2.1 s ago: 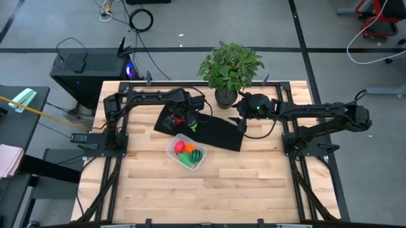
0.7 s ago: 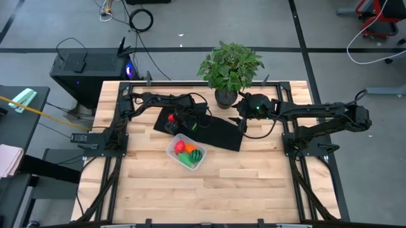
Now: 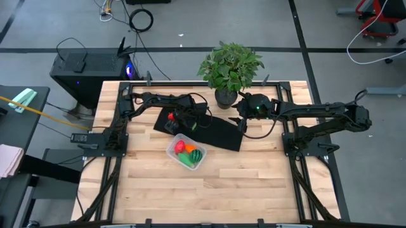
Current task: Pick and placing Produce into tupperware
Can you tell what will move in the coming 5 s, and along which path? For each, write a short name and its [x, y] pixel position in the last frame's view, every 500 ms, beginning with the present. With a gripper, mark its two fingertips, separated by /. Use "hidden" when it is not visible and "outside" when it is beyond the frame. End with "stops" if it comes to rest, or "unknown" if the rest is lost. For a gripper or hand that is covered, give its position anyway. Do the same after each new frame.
robot's left gripper: [178, 116]/[173, 124] [178, 114]/[172, 121] [175, 112]/[170, 119] [178, 109]/[172, 117] [181, 109]/[176, 118] [186, 118]/[182, 127] [191, 132]/[188, 143] [189, 139]/[186, 150] [186, 143]/[182, 154] [186, 147]/[183, 157] [187, 147]/[183, 158]

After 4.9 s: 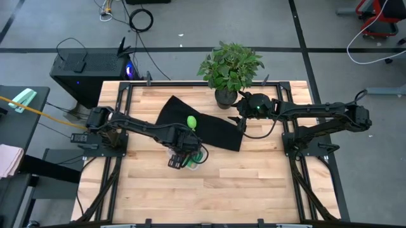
robot's left gripper: [187, 146]/[183, 158] [188, 145]/[185, 156] [186, 141]/[182, 155] [187, 127]/[182, 141] [192, 113]/[185, 123] [196, 112]/[187, 120] [195, 118]/[185, 123] [196, 119]/[186, 123] [198, 122]/[188, 126] [199, 122]/[190, 126] [198, 121]/[192, 126]

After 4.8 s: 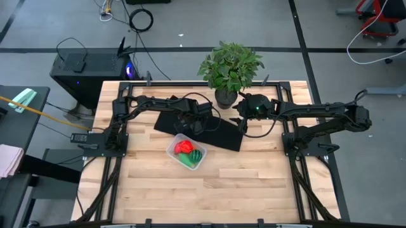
robot's left gripper: [198, 122]/[192, 126] [197, 119]/[191, 124] [198, 117]/[192, 122] [198, 116]/[193, 123] [192, 129]/[188, 137] [189, 141]/[186, 150] [185, 146]/[183, 155] [184, 150]/[181, 158] [184, 150]/[180, 161] [187, 149]/[183, 160] [199, 131]/[197, 143]

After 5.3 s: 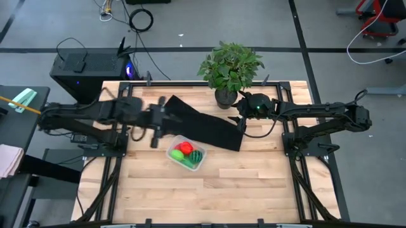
robot's left gripper: [183, 120]/[181, 130] [161, 116]/[162, 124] [157, 122]/[157, 124] [157, 127]/[157, 127] [155, 129]/[155, 129] [158, 131]/[158, 131] [158, 126]/[158, 127] [158, 122]/[158, 122] stops
robot's right gripper: [228, 117]/[231, 107] [227, 116]/[230, 106] [227, 116]/[230, 106] [226, 115]/[229, 104] [225, 114]/[229, 104] [225, 114]/[229, 104] [227, 120]/[227, 109] [250, 138]/[248, 126] [259, 146]/[256, 133] [260, 133]/[261, 120] [257, 131]/[256, 120]

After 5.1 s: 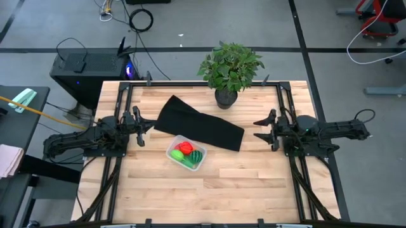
robot's left gripper: [158, 122]/[158, 122] [158, 123]/[158, 124] [158, 128]/[158, 128] [159, 129]/[159, 129] [160, 130]/[160, 130] [160, 132]/[160, 132] [159, 135]/[159, 135] stops
robot's right gripper: [254, 133]/[254, 123] [253, 131]/[253, 125] [253, 130]/[253, 130] [255, 128]/[255, 128] [253, 132]/[253, 132] stops

